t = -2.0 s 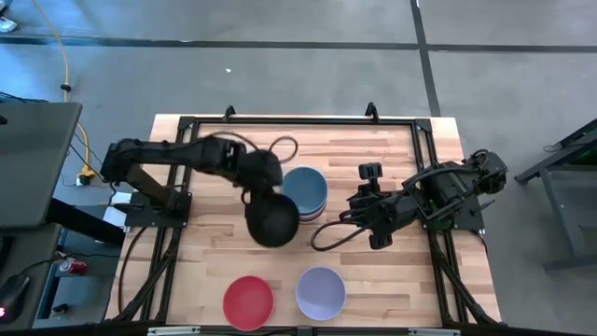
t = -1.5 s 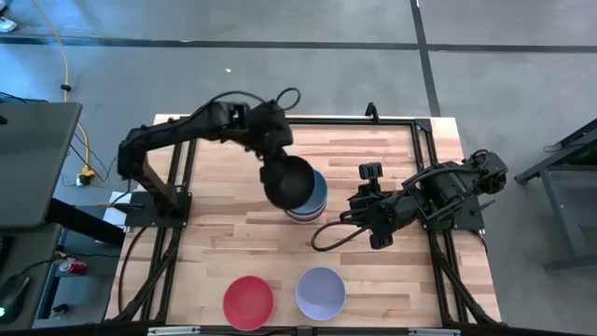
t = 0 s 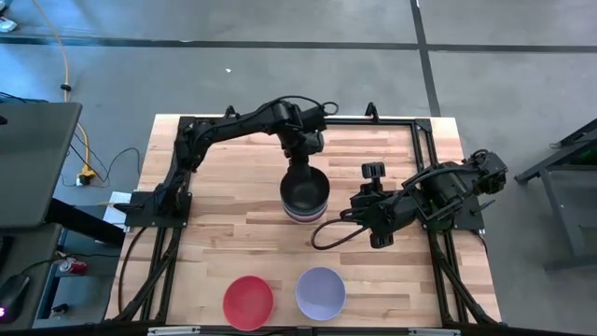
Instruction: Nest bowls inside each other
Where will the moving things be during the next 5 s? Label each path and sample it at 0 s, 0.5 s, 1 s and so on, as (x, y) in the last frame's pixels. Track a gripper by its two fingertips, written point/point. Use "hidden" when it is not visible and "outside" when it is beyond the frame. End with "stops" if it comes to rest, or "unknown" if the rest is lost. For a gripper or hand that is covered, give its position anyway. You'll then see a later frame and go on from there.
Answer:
robot's left gripper: (304, 168)/(304, 168) (304, 169)/(304, 170) (307, 162)/(307, 172) (293, 160)/(291, 172) (264, 168)/(259, 184) (229, 190)/(223, 207) (218, 204)/(211, 221) (220, 207)/(213, 224) (220, 208)/(213, 224) (217, 213)/(210, 230) (217, 214)/(209, 230)
robot's right gripper: (352, 211)/(351, 201) (352, 211)/(351, 201) (352, 211)/(351, 201) (353, 215)/(352, 205) (361, 237)/(360, 227) (343, 256)/(344, 247) (334, 271)/(335, 262) (334, 274)/(337, 266) (335, 276)/(339, 269) (330, 271)/(333, 263) (328, 273)/(331, 265)

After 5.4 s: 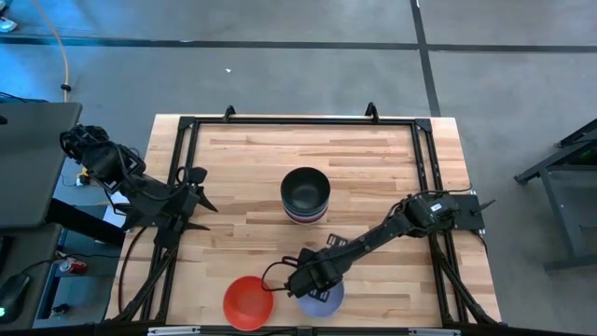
black bowl: (305, 189) (305, 189) (305, 189) (305, 189) (305, 189) (305, 189) (305, 190) (307, 191) (312, 196) (311, 202) (311, 203)
lavender bowl: (320, 291) (321, 287) (322, 283) (322, 260) (320, 223) (316, 186) (309, 181) (309, 186) (312, 193) (312, 199) (312, 200)
stack of blue, purple and pink bowls: (304, 197) (304, 197) (304, 197) (304, 197) (304, 197) (304, 197) (304, 197) (306, 199) (312, 203) (311, 208) (311, 209)
robot's right gripper: (327, 267)/(328, 266) (332, 265)/(332, 265) (330, 260)/(330, 260) (329, 246)/(329, 246) (332, 207)/(332, 207) (328, 165)/(328, 165) (319, 162)/(319, 162) (320, 168)/(320, 168) (324, 174)/(324, 174) (323, 180)/(323, 180) (320, 183)/(323, 177)

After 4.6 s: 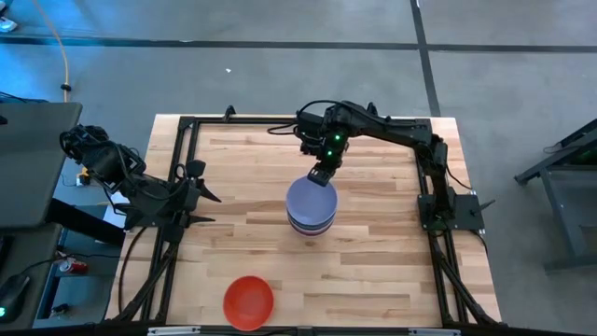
red bowl: (248, 302) (248, 302) (248, 302) (248, 302) (248, 302) (248, 302) (248, 297) (257, 282) (276, 257) (294, 220) (308, 194)
robot's left gripper: (221, 203)/(216, 220) (221, 203)/(216, 220) (227, 203)/(224, 220) (237, 236)/(234, 251) (250, 264)/(249, 278) (250, 269)/(249, 282) (250, 273)/(250, 273) (259, 258)/(259, 258) (277, 235)/(277, 235) (292, 188)/(292, 188) (302, 165)/(302, 165)
robot's right gripper: (322, 181)/(322, 180) (321, 181)/(324, 176) (360, 175)/(357, 166) (455, 183)/(447, 171) (470, 182)/(462, 170) (486, 177)/(478, 164) (474, 185)/(466, 174) (471, 192)/(465, 181) (475, 176)/(471, 164) (442, 177)/(439, 167) (426, 185)/(423, 175)

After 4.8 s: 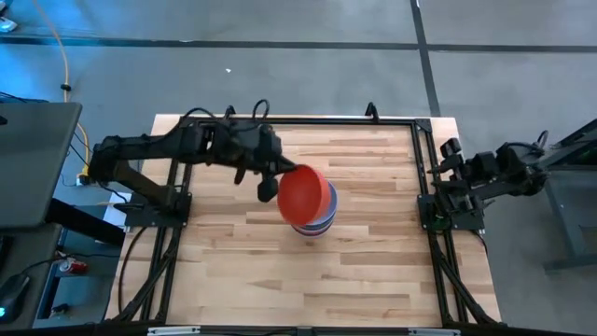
robot's left gripper: (297, 168)/(297, 168) (312, 167)/(312, 167) (314, 169)/(314, 169) (309, 169)/(309, 170) (312, 175)/(312, 175) (309, 177)/(309, 177) (307, 179)/(307, 179) (309, 178)/(309, 182) (311, 176)/(311, 185) (309, 168)/(307, 180) (280, 165)/(276, 181)
robot's right gripper: (430, 183)/(427, 173) (424, 187)/(420, 177) (413, 196)/(410, 187) (408, 199)/(404, 190) (408, 200)/(404, 191) (406, 202)/(403, 193) (406, 202)/(403, 193) (406, 202)/(403, 193) (407, 201)/(403, 192) (408, 200)/(404, 191) (399, 204)/(396, 194)

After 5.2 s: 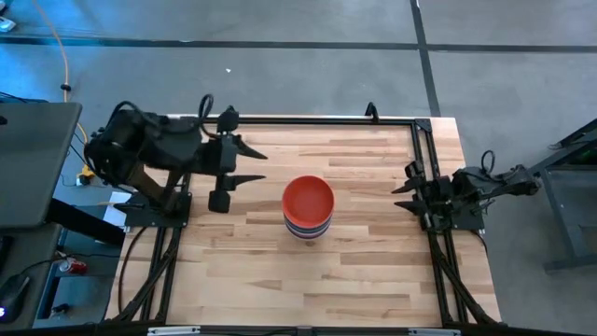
robot's left gripper: (268, 160)/(266, 177) (262, 173)/(261, 190) (247, 167)/(249, 184) (231, 151)/(232, 168) (176, 103)/(179, 120) (111, 149)/(99, 166) (90, 147)/(82, 164) (142, 178)/(135, 194) (169, 194)/(162, 209) (193, 211)/(184, 225) (195, 219)/(185, 232)
robot's right gripper: (394, 203)/(392, 193) (384, 205)/(382, 195) (392, 168)/(395, 159) (395, 175)/(396, 165) (395, 176)/(396, 166) (395, 176)/(396, 167) (395, 174)/(396, 165) (395, 177)/(395, 168) (391, 181)/(391, 172) stops

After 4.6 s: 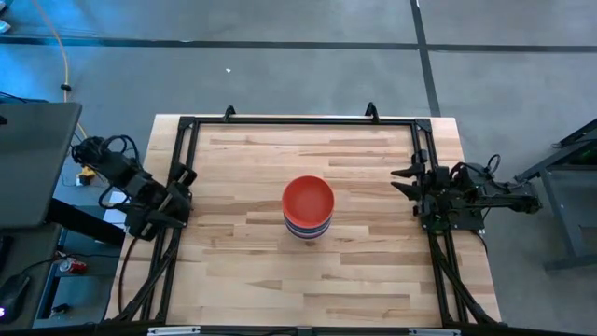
robot's left gripper: (193, 212)/(184, 226) (197, 221)/(187, 233) (202, 226)/(193, 237) (204, 226)/(195, 238) (225, 241)/(217, 251) (237, 217)/(234, 228) (241, 197)/(239, 208) (237, 205)/(234, 215) (222, 197)/(219, 208) (214, 181)/(213, 193) (232, 181)/(232, 192)
robot's right gripper: (390, 182)/(390, 173) (391, 184)/(390, 175) (389, 186)/(389, 177) (389, 186)/(389, 177) (389, 187)/(388, 178) (390, 186)/(389, 177) (389, 186)/(389, 177) (382, 190)/(382, 182) stops

